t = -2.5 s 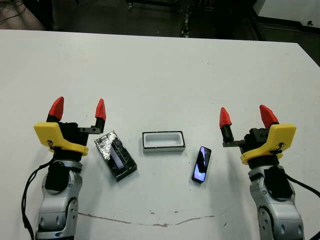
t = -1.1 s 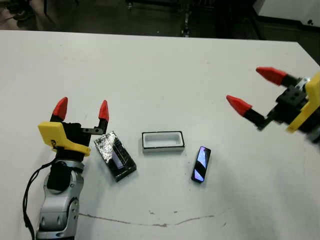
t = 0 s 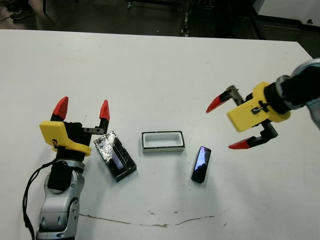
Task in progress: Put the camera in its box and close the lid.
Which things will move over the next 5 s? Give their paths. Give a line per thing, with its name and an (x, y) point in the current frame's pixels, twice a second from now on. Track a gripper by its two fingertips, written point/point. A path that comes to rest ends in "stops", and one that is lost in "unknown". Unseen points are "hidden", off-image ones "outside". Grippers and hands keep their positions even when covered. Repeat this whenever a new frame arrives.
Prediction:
small black camera: (202, 164) (202, 164) (202, 164) (202, 164) (202, 164) (202, 164) (202, 164) (201, 164) (201, 164) (192, 158) (196, 143)
right gripper: (229, 147)/(206, 113) (218, 154)/(198, 131) (214, 155)/(199, 139) (219, 159)/(196, 137) (221, 162)/(193, 136) (219, 165)/(191, 139) (216, 166)/(188, 142) (212, 166)/(188, 145) (207, 164)/(190, 148) (201, 158)/(192, 148) (205, 144)/(197, 134)

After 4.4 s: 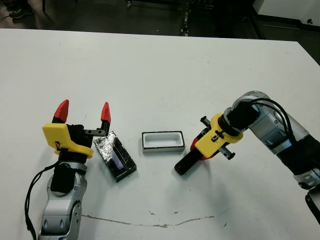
small black camera: (190, 160) (197, 150) (193, 116) (189, 111) (183, 113) (174, 120) (168, 128) (167, 130) (167, 131) (167, 132) (166, 135)
left gripper: (67, 100)/(106, 102) (67, 100)/(106, 102) (67, 101)/(106, 102) (67, 101)/(106, 102) (69, 102)/(107, 103) (68, 102)/(107, 103) (68, 103)/(106, 103) (68, 104)/(106, 104) stops
right gripper: (199, 160)/(190, 150) (206, 149)/(197, 140) (203, 121)/(198, 109) (198, 119)/(197, 106) (193, 120)/(192, 106) (185, 126)/(182, 113) (180, 133)/(175, 120) (179, 134)/(174, 121) (178, 134)/(173, 122) (178, 134)/(173, 123) (178, 136)/(172, 125)

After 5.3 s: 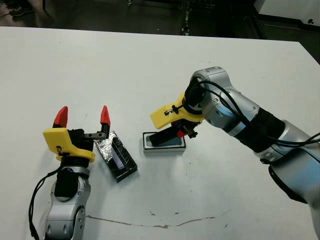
small black camera: (166, 136) (162, 136) (159, 137) (156, 135) (158, 128) (159, 131) (160, 133) (161, 135) (163, 135) (163, 136) (163, 138)
right gripper: (178, 137)/(172, 127) (175, 138)/(169, 127) (172, 139)/(165, 127) (170, 138)/(163, 126) (170, 135)/(166, 122) (170, 139)/(167, 125) (170, 142)/(168, 128) (170, 144)/(169, 130) (172, 144)/(171, 130) (174, 147)/(171, 131) (177, 151)/(170, 132)

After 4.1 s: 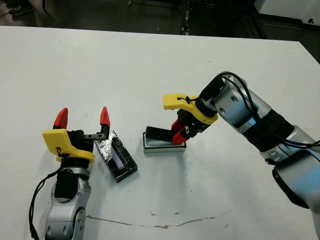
left gripper: (66, 108)/(105, 106) (67, 108)/(105, 106) (67, 108)/(105, 106) (67, 108)/(105, 106) (66, 108)/(104, 106) (66, 108)/(104, 106) (63, 103)/(102, 104) (58, 94)/(99, 100) (81, 56)/(105, 94) (119, 100)/(97, 134) (123, 119)/(93, 149)
right gripper: (173, 143)/(171, 130) (175, 148)/(170, 131) (177, 152)/(170, 132) (180, 151)/(173, 128) (187, 130)/(190, 106) (193, 109)/(208, 83) (207, 110)/(221, 96) (219, 116)/(228, 113) (222, 116)/(224, 116) (222, 119)/(225, 118) (220, 121)/(222, 120)

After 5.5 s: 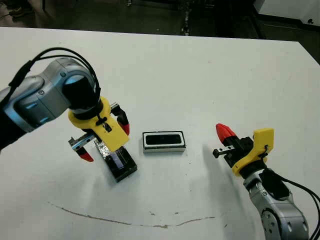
glossy black box lid: (115, 156) (115, 156) (116, 156) (116, 155) (117, 155) (117, 154) (117, 152) (117, 136) (124, 120) (131, 123) (135, 130)
left gripper: (128, 136)/(94, 161) (131, 139)/(98, 164) (134, 142)/(102, 165) (134, 144)/(104, 165) (134, 146)/(106, 165) (132, 148)/(107, 163) (130, 147)/(108, 160) (126, 129)/(113, 145) (128, 111)/(125, 129) (133, 115)/(136, 131) (137, 123)/(142, 137)
right gripper: (217, 125)/(219, 124) (215, 126)/(217, 125) (213, 128)/(215, 126) (213, 128)/(215, 127) (212, 129)/(214, 127) (210, 129)/(213, 128) (209, 130)/(211, 129) (208, 131)/(210, 129) (207, 130)/(210, 129) (207, 131)/(209, 129) (205, 131)/(207, 130)

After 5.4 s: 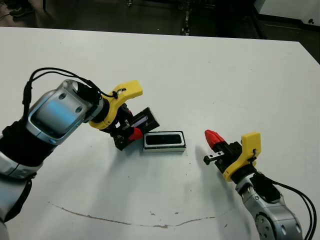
glossy black box lid: (136, 128) (135, 127) (138, 132) (142, 137) (146, 139) (150, 138) (153, 138) (157, 137) (160, 137) (165, 138) (165, 138)
left gripper: (137, 120)/(142, 136) (137, 118)/(142, 134) (139, 122)/(144, 139) (144, 127)/(148, 144) (147, 128)/(152, 146) (151, 128)/(156, 146) (154, 128)/(160, 145) (158, 127)/(164, 144) (162, 127)/(168, 144) (168, 127)/(171, 148) (167, 127)/(171, 148)
right gripper: (205, 131)/(207, 130) (205, 131)/(207, 130) (205, 133)/(207, 131) (204, 133)/(206, 132) (203, 134)/(206, 132) (203, 133)/(206, 132) (203, 133)/(206, 132) (209, 132)/(212, 130) (221, 128)/(224, 127) stops

